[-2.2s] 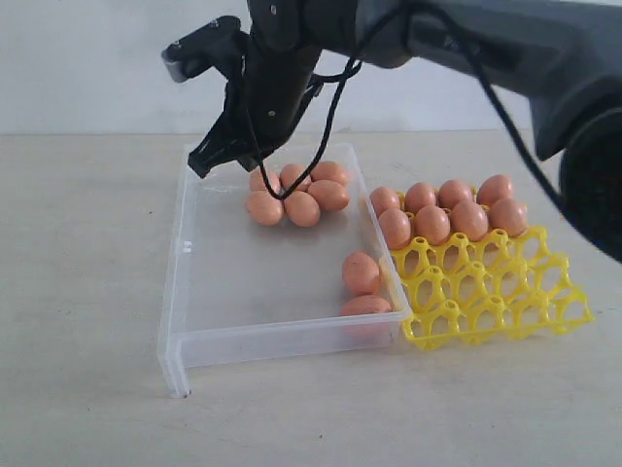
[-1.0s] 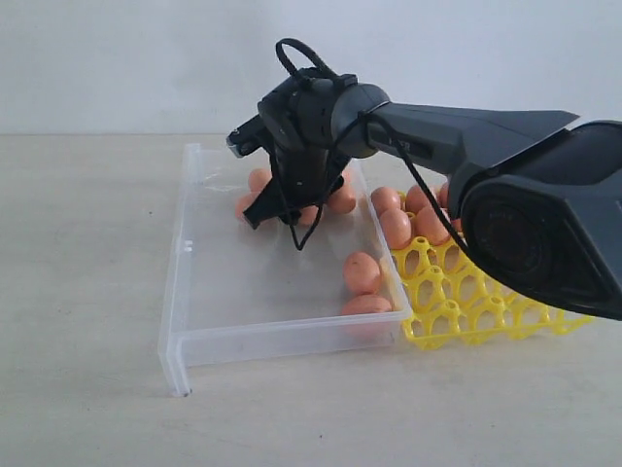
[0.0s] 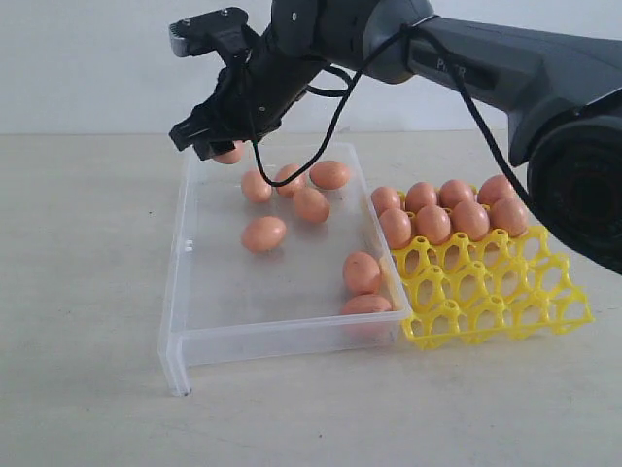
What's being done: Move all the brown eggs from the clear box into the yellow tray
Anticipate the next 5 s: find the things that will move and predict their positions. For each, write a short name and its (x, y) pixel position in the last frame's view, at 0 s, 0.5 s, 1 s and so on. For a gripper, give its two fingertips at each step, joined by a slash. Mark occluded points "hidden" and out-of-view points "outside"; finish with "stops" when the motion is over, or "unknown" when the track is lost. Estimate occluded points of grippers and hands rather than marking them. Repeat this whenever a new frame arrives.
brown egg: (226, 149) hidden hidden (418, 102) (426, 184) (413, 230) (412, 228) (407, 227) (397, 234) (401, 253) (400, 252)
brown egg: (263, 233) (272, 225) (280, 218) stops
robot's right gripper: (198, 151)/(231, 137) (133, 65)/(173, 57) (137, 59)/(188, 47) (425, 37)/(457, 44) (424, 188)/(440, 180) (392, 243)/(411, 234) (395, 229)/(415, 216) (391, 227)/(410, 213) (377, 240)/(398, 224) (375, 240)/(405, 219) (372, 220)/(403, 203)

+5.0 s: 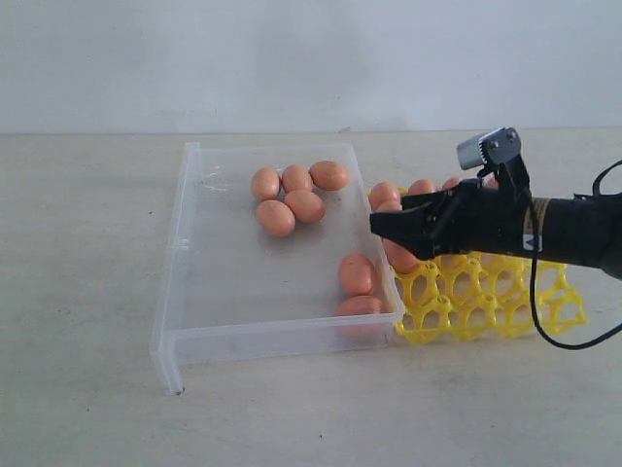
brown egg: (275, 218) (275, 218) (275, 218) (276, 222) (277, 225) (262, 205) (210, 151) (257, 81) (461, 65) (463, 161) (435, 228)
robot's right gripper: (372, 220)/(403, 203) (299, 89)/(304, 86) (300, 152)/(300, 152) (238, 211)/(270, 186) (249, 223)/(281, 197) (259, 244)/(286, 222) (129, 106)/(170, 94) (184, 111)/(226, 98) (444, 68)/(483, 75) (413, 227)/(431, 209) (412, 226)/(432, 210)

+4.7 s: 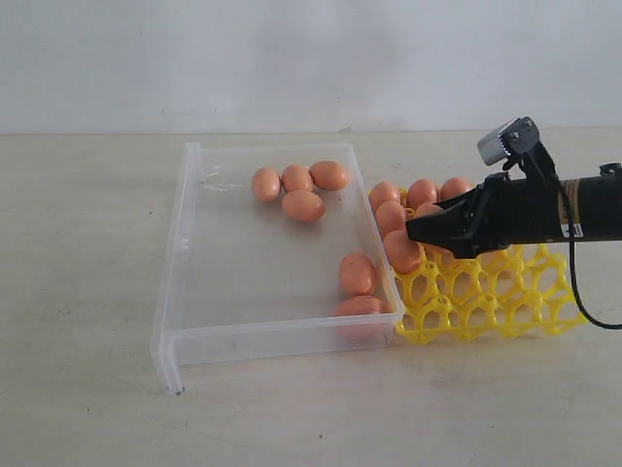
brown egg: (432, 228) (437, 229) (441, 237) (444, 246) stops
robot's right gripper: (409, 228)/(429, 212) (416, 229)/(437, 213) (414, 227)/(438, 210) (398, 178)/(416, 170) (277, 139)/(277, 139) (310, 167)/(310, 167) (295, 171)/(295, 171) (270, 200)/(291, 153) (294, 214)/(316, 171) (292, 204)/(318, 164) (287, 222)/(314, 187)

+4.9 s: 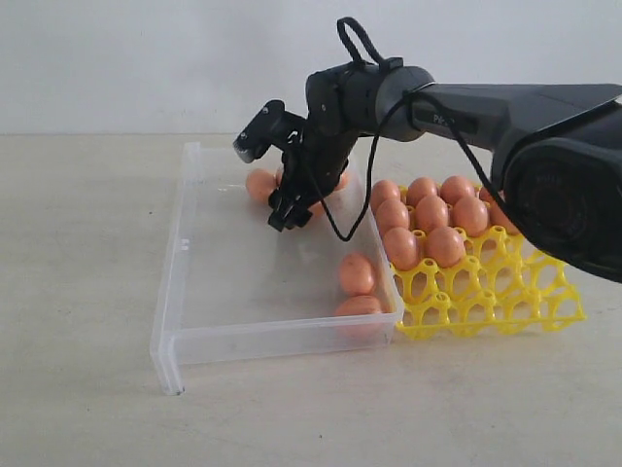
brown egg: (306, 205) (313, 209) (276, 218) (416, 167) (557, 117) (487, 203) (476, 228) (479, 237) (481, 239) stops
brown egg: (260, 186) (251, 190) hidden hidden (263, 199) (288, 221) (313, 235) (335, 244) (338, 237) (341, 230) (344, 224)
robot's right gripper: (287, 221)/(314, 184) (292, 222)/(314, 198) (246, 224)/(278, 213) (440, 79)/(495, 72) (546, 87)/(564, 103) (453, 196)/(471, 197) (450, 223)/(472, 219) (450, 223)/(474, 217) (454, 166)/(477, 164) (266, 115)/(266, 115) (326, 193)/(329, 188)

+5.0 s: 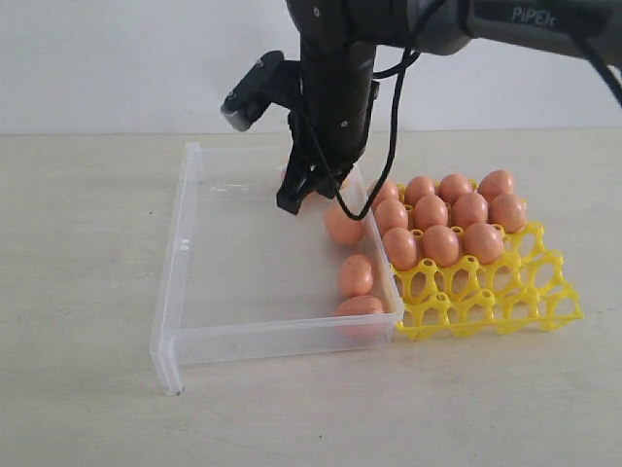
brown egg: (344, 224) (345, 225) (344, 227) (336, 229) hidden (494, 72) (553, 62) (569, 134) (544, 202) (528, 225) (525, 231)
robot's right gripper: (326, 193)/(329, 188) (294, 237)/(332, 196) (309, 235)/(358, 208) (326, 239)/(360, 225) (196, 144)/(237, 129) (278, 130)/(324, 117) outside (550, 156)/(569, 164) (508, 205)/(533, 204) (504, 220)/(531, 217) (506, 224)/(533, 219)

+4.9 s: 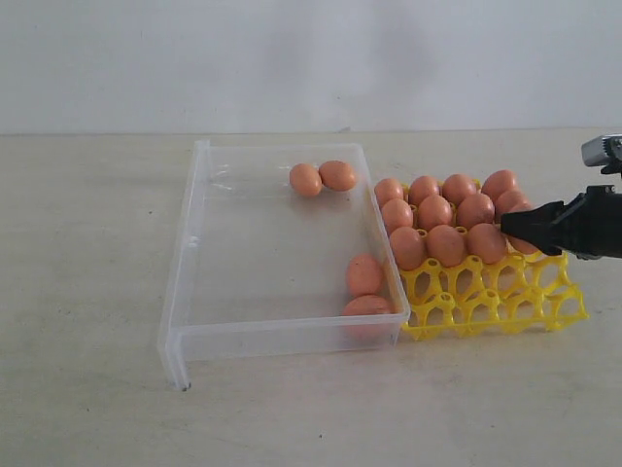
brown egg: (305, 180) (305, 180) (305, 180) (305, 180) (305, 180) (305, 180) (305, 180) (309, 180) (313, 183) (306, 180) (256, 159)
robot's right gripper: (506, 224)/(533, 219) (503, 221)/(536, 217) (506, 146)/(532, 158) (316, 150)/(316, 150) (337, 150)/(337, 150) (271, 185)/(316, 157) (272, 187)/(307, 168) (297, 178)/(331, 160) (297, 193)/(329, 176) (305, 198)/(335, 182) (242, 204)/(277, 188)

